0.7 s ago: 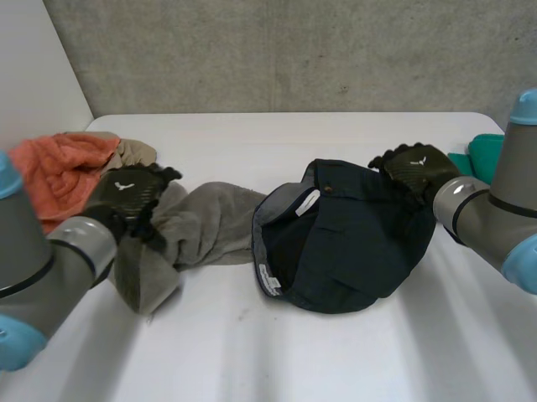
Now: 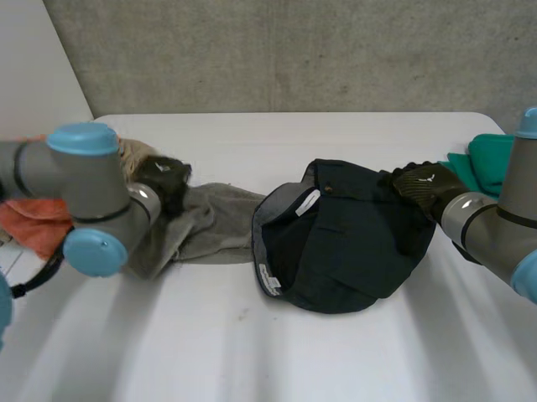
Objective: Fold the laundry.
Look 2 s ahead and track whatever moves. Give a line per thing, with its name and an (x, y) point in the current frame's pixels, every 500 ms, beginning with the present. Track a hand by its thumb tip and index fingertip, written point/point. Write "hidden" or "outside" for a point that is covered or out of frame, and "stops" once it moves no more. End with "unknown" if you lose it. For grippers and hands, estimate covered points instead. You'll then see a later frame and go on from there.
gray towel: (197, 228) (107, 169) (71, 162) stops
dark navy shorts: (342, 235) (341, 236) (342, 235) (312, 207) (260, 161)
left robot hand: (175, 214)/(188, 183) outside (192, 192)/(216, 119) outside outside
right robot hand: (404, 250)/(378, 181) (402, 250)/(376, 181) (418, 232)/(389, 170) (429, 226)/(401, 164) (427, 238)/(404, 170)

